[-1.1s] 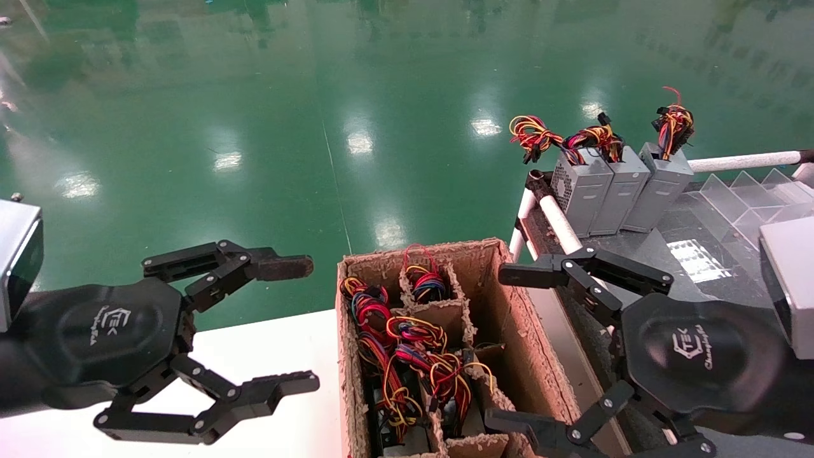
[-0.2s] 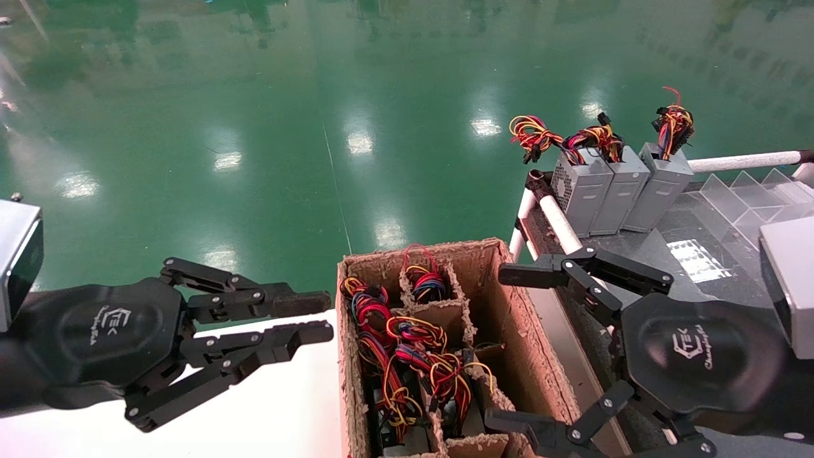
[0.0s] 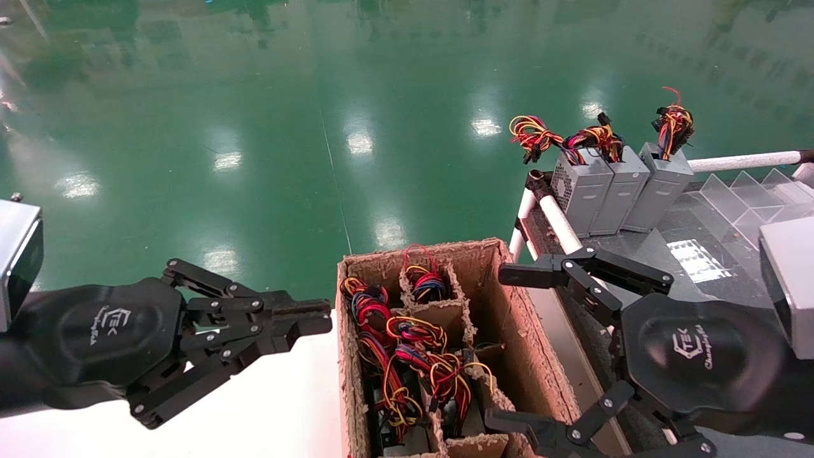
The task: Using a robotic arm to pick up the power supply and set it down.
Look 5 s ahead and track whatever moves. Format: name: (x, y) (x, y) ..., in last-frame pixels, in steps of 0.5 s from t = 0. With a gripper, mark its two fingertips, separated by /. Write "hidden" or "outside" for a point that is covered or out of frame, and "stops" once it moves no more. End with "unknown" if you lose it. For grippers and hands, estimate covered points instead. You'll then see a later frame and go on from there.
gray power supply with colored cables: hidden hidden hidden hidden hidden hidden hidden hidden (385, 450) (434, 409) (548, 304)
robot's left gripper: (332, 329)/(331, 303) (332, 319)/(332, 312) (332, 325)/(332, 307) (327, 348)/(327, 287) (314, 379)/(314, 266) (305, 392)/(307, 259) stops
robot's right gripper: (491, 416)/(498, 301) (491, 416)/(498, 301) (491, 415)/(498, 301) (483, 419)/(493, 320) outside/(441, 415) outside outside outside outside (437, 374)/(438, 364) (584, 207)/(587, 199)

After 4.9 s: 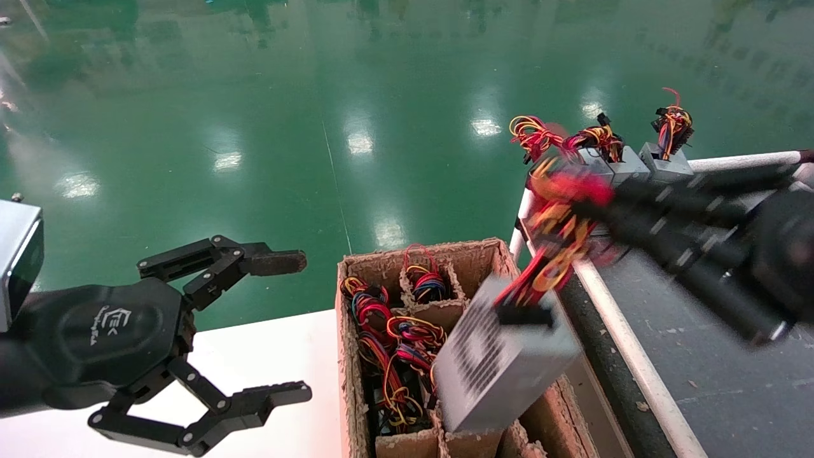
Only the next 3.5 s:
gray power supply with colored cables: (515, 324) (678, 220) (717, 254) (640, 230) (616, 214) (605, 208) (598, 215) (594, 219)
robot's right gripper: (549, 244)/(551, 235) (717, 126)/(722, 119) (751, 156)/(755, 151) (675, 148)/(679, 144) (635, 122)/(639, 119) (615, 124)/(619, 120) (611, 126)/(619, 119) (610, 120)/(632, 98)

